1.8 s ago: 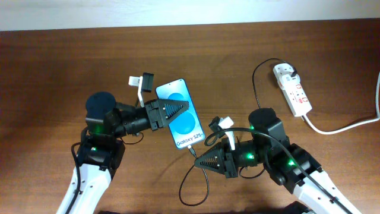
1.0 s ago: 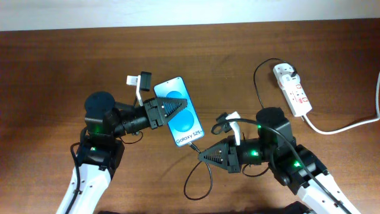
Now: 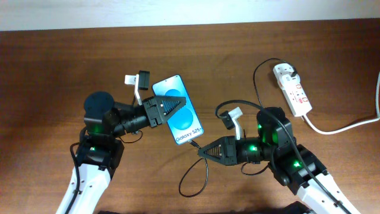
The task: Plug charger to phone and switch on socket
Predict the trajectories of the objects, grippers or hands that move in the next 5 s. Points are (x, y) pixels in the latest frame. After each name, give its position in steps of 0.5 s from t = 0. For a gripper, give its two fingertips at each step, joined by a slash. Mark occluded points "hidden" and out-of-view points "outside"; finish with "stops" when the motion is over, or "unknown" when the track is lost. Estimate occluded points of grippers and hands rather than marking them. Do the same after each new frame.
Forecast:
Galaxy phone with blue screen: (178, 110) (161, 101) (162, 102) (163, 102) (163, 103) (163, 103) (163, 103) (163, 104) (164, 105) (165, 107) (166, 110)
black charging cable: (229, 138) (242, 134) (245, 135) (243, 133) (243, 129) (245, 128) (247, 129) (247, 129) (243, 122) (243, 122) (240, 128)
robot's left gripper: (185, 100)/(185, 100) (167, 91)/(168, 91) (168, 92)/(168, 92) (168, 93)/(168, 92) (169, 93)/(169, 93) (169, 94)/(169, 94) (169, 94)/(169, 94) (169, 94)/(169, 94) (170, 96)/(170, 96) (171, 97)/(171, 97) (173, 101)/(173, 101)
robot's right gripper: (200, 152)/(200, 152) (224, 153)/(224, 154) (225, 152)/(229, 153) (221, 150)/(225, 150) (227, 136)/(249, 146) (244, 130)/(266, 148) (240, 153)/(255, 165) (239, 159)/(250, 165) (234, 148)/(239, 152) (235, 148)/(238, 150) (234, 159)/(234, 159)

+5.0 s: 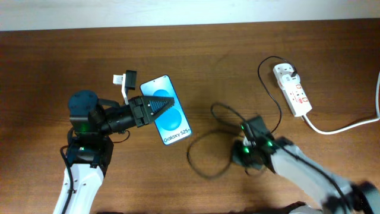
Galaxy phone with blue screen: (166, 110) (166, 109) (174, 116) (184, 116) (186, 118) stops
black charging cable: (240, 128) (230, 144) (226, 149) (224, 148) (222, 143) stops
robot's left gripper: (173, 101)/(173, 101) (173, 100)/(173, 100) (185, 110)/(185, 110) (193, 109)/(193, 109) (196, 112)/(196, 112) stops
robot's right gripper: (234, 159)/(234, 159) (224, 166)/(224, 166) (214, 173)/(214, 173) (201, 177)/(202, 177) (193, 164)/(193, 164) (194, 167)/(194, 166) (194, 165)/(194, 164) (193, 162)/(193, 162) stops

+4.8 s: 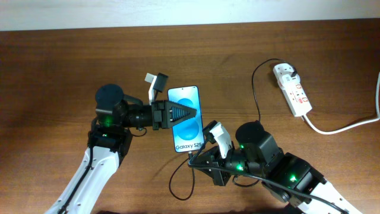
robot's right gripper: (192, 163)/(192, 163) (193, 161)/(193, 161) (194, 165)/(194, 164) (195, 165)/(195, 165) (193, 165)/(193, 165) (193, 164)/(193, 164) (193, 162)/(193, 162) (192, 162)/(192, 162) (191, 158)/(191, 157) (189, 154)/(189, 154) (187, 141)/(187, 141)

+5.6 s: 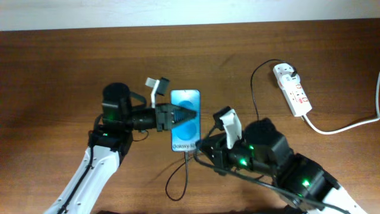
Galaxy phone with blue screen: (185, 120) (181, 112) (178, 106) (179, 106) (180, 107) (182, 109) (178, 105) (174, 99) (173, 102) (173, 108) (174, 111)
black charging cable: (218, 141) (221, 138) (223, 136) (224, 136) (224, 136) (223, 136) (224, 134) (221, 134) (216, 135) (211, 134) (209, 133)
robot's left gripper: (194, 113)/(194, 113) (186, 94)/(186, 94) (185, 99)/(185, 99) (187, 99)/(187, 99) (189, 100)/(189, 100) (191, 101)/(191, 101) (186, 97)/(186, 97) (182, 87)/(182, 87) (177, 95)/(178, 95) (180, 106)/(180, 105) (182, 106)/(182, 106)
robot's right gripper: (198, 144)/(199, 143) (189, 153)/(194, 150) (187, 148)/(187, 147) (188, 146)/(188, 146) (188, 146)/(188, 146) (188, 147)/(190, 146) (187, 153)/(195, 148) (219, 186)/(236, 166) (232, 199)/(254, 182) stops

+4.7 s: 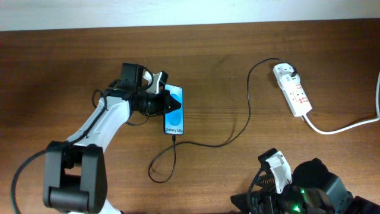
Galaxy phone with blue screen: (173, 109) (175, 112) (176, 115) (178, 117) stops
robot's left gripper: (180, 106)/(180, 105) (183, 111)/(184, 111) (181, 114)/(182, 113) (183, 115)/(187, 113) (178, 116)/(187, 113) (173, 116)/(183, 113) (170, 116)/(181, 113) (169, 115)/(180, 112) (146, 124)/(163, 119) (125, 110)/(145, 103) (85, 164)/(122, 158)

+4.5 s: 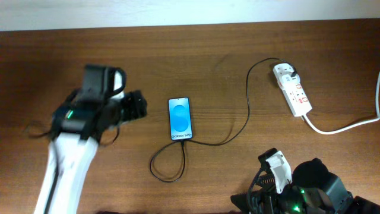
robot's left gripper: (125, 110)/(145, 103) (85, 164)/(122, 158) (83, 200)/(120, 193) stops
robot's right gripper: (233, 198)/(255, 181) (232, 197)/(254, 179) (224, 159)/(250, 150) (261, 104)/(288, 116) (309, 76)/(318, 85) (304, 77)/(307, 81) (306, 82)/(308, 84) (304, 82)/(306, 84) (299, 86)/(301, 88) (297, 86)/(297, 86) (300, 79)/(300, 80)

